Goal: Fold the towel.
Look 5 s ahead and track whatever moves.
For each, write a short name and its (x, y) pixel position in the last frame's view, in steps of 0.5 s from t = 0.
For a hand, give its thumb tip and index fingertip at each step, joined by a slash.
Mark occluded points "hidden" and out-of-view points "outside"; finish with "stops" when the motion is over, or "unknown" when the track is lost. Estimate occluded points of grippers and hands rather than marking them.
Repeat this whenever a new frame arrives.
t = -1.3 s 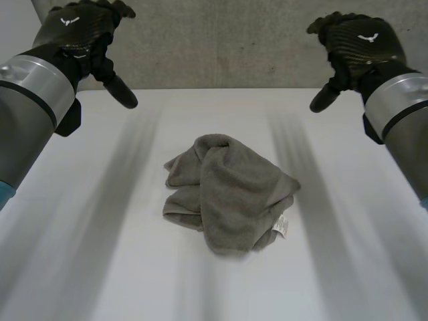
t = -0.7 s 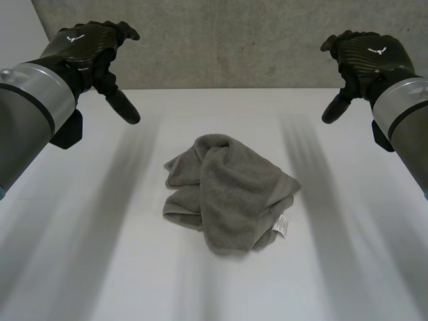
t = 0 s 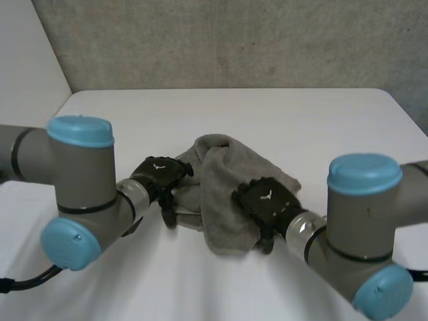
gray towel: (230, 192) (235, 188) (239, 185) (243, 181) (285, 153) (293, 182) (293, 192) (294, 193) (292, 190) (281, 177) (271, 164)
left hand: (171, 225)/(191, 173) (171, 220)/(188, 176) (170, 215)/(185, 179) (170, 210)/(183, 182) (145, 134)/(155, 100) (148, 161)/(165, 124) (166, 194)/(185, 159) (179, 215)/(199, 184) (169, 209)/(190, 179) (149, 176)/(166, 148) (129, 144)/(142, 116)
right hand: (266, 251)/(235, 197) (287, 227)/(264, 183) (309, 203)/(293, 169) (330, 179)/(322, 155) (361, 102)/(351, 78) (356, 139)/(338, 118) (350, 161)/(331, 140) (347, 169)/(330, 147) (350, 167)/(332, 145) (365, 151)/(344, 129) (379, 135)/(356, 114)

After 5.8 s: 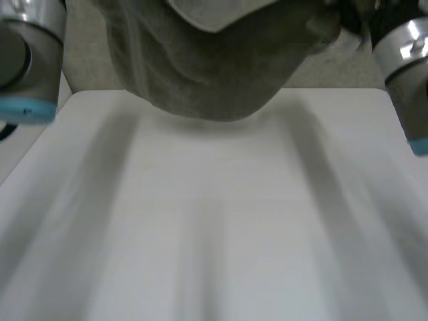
gray towel: (215, 54) (232, 165) (232, 165) (232, 162) (232, 148) (232, 134) (231, 149) (227, 154) (221, 139) (235, 170) (237, 164)
left hand: outside (117, 186)/(128, 159) (117, 187)/(127, 160) (113, 183)/(124, 155) (96, 161)/(107, 130) (80, 139)/(90, 104) (91, 130)/(103, 102) (108, 142)/(119, 118) (114, 162)/(124, 137) (74, 182)/(94, 147) (128, 142)/(138, 122)
right hand: (353, 31)/(340, 5) (322, 207)/(304, 187) (330, 216)/(313, 185) (341, 214)/(325, 176) (366, 172)/(352, 139) (391, 130)/(379, 103) (382, 115)/(365, 92) (356, 134)/(337, 110) (334, 164)/(316, 136) (391, 169)/(368, 142) (348, 142)/(336, 121)

